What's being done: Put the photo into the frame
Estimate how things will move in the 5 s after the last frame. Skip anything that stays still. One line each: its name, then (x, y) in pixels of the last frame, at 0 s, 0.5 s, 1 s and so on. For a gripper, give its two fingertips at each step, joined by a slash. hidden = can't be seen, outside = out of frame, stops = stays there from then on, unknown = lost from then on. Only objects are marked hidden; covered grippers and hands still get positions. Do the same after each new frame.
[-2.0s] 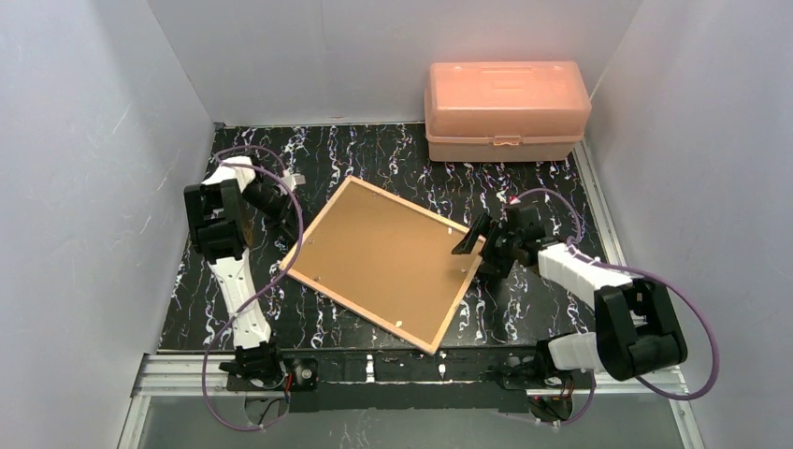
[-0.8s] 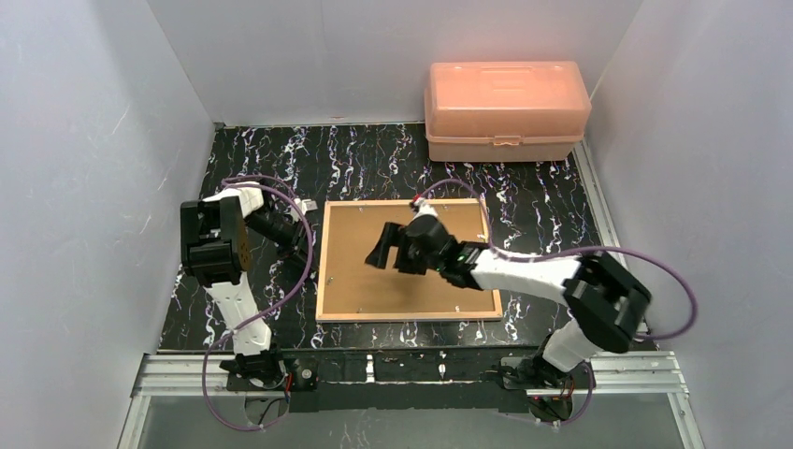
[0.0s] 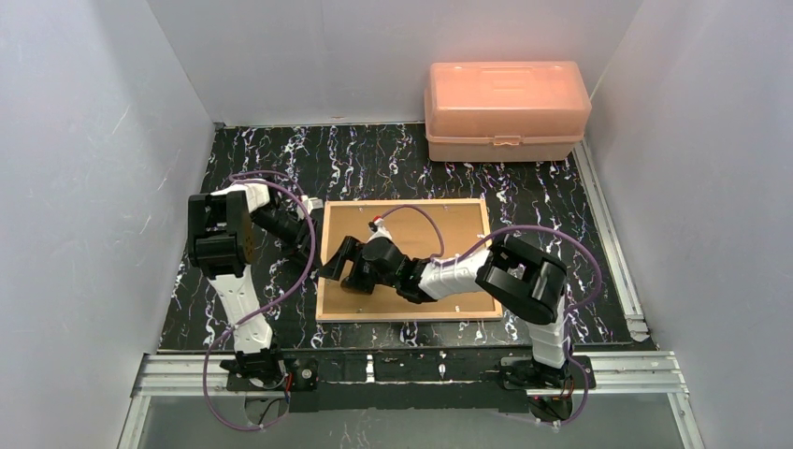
robot's left gripper: (317, 269)/(322, 267) (320, 270)/(322, 270) (320, 270)/(322, 270) (320, 270)/(322, 270) (320, 270)/(321, 270) (314, 259)/(320, 257) (296, 238)/(316, 240) (278, 229)/(303, 237) (267, 206)/(297, 218) (295, 245)/(311, 279) (309, 271)/(308, 311)
robot's right gripper: (319, 272)/(341, 282) (311, 275)/(333, 284) (309, 274)/(331, 283) (307, 272)/(329, 280) (307, 270)/(329, 278) (316, 279)/(338, 268) (392, 315)/(404, 291) (402, 329)/(408, 311) (401, 319)/(403, 313) (393, 316)/(393, 311) (377, 303)/(378, 299)

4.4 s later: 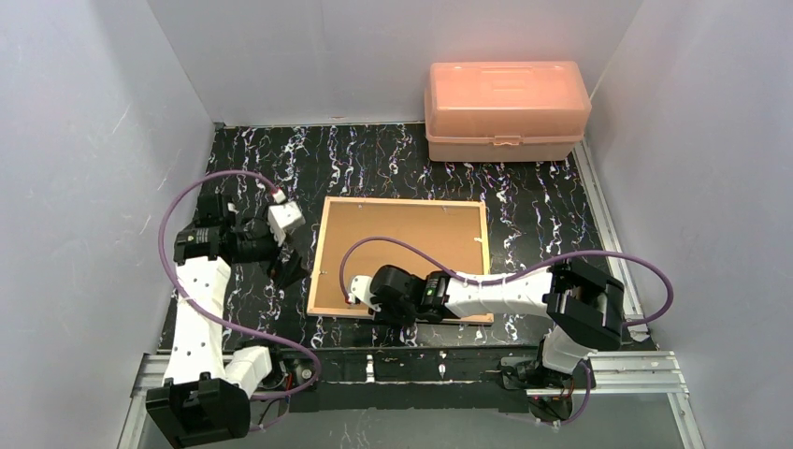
picture frame with photo: (401, 259) (395, 253) (391, 250) (388, 246) (389, 241) (386, 240) (383, 240) (372, 233) (377, 203) (389, 176) (405, 164)
robot's left gripper: (293, 240)/(311, 272) (307, 269)/(308, 309) (320, 273)/(316, 305) (328, 267)/(326, 277) (329, 259)/(328, 264) (323, 250)/(323, 257) (320, 252)/(320, 259) (315, 225)/(317, 254) (282, 178)/(309, 217) (275, 166)/(305, 186) (284, 174)/(308, 186)
robot's right gripper: (393, 316)/(394, 312) (377, 304)/(379, 300) (373, 298)/(375, 294) (369, 292)/(371, 288) (363, 289)/(377, 256) (384, 295)/(394, 257) (393, 275)/(397, 253) (381, 259)/(383, 249) (370, 219)/(375, 210) (370, 165)/(379, 160) (399, 120)/(407, 121)

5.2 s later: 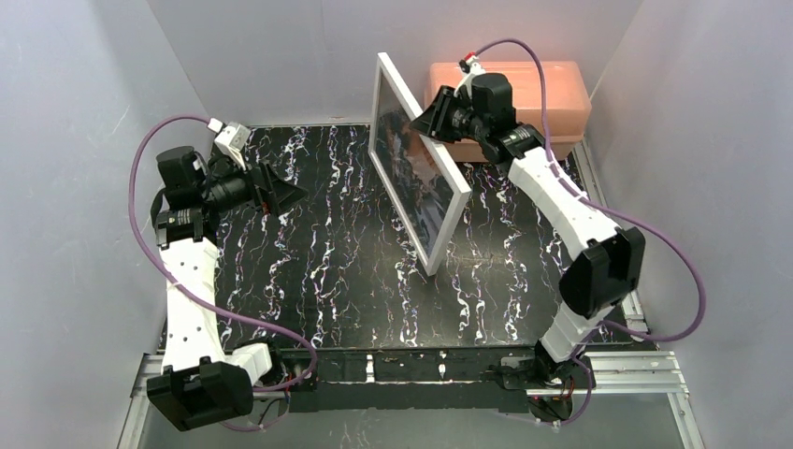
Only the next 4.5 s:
picture frame with photo: (415, 164) (413, 193) (399, 220) (388, 243) (390, 250) stops
robot's left gripper: (284, 180)/(308, 190) (281, 198)/(306, 208) (278, 206)/(303, 217) (276, 219)/(301, 232) (274, 226)/(299, 237) (271, 226)/(299, 233) (269, 228)/(299, 227) (274, 231)/(304, 230) (288, 240)/(319, 244) (278, 222)/(310, 224)
robot's right gripper: (410, 127)/(417, 129) (426, 158)/(432, 161) (434, 218)/(439, 221) (434, 232)/(440, 236) (435, 241)/(447, 249) (448, 219)/(475, 230) (513, 215)/(547, 225) (536, 229)/(569, 241) (524, 226)/(558, 232) (522, 223)/(555, 228)

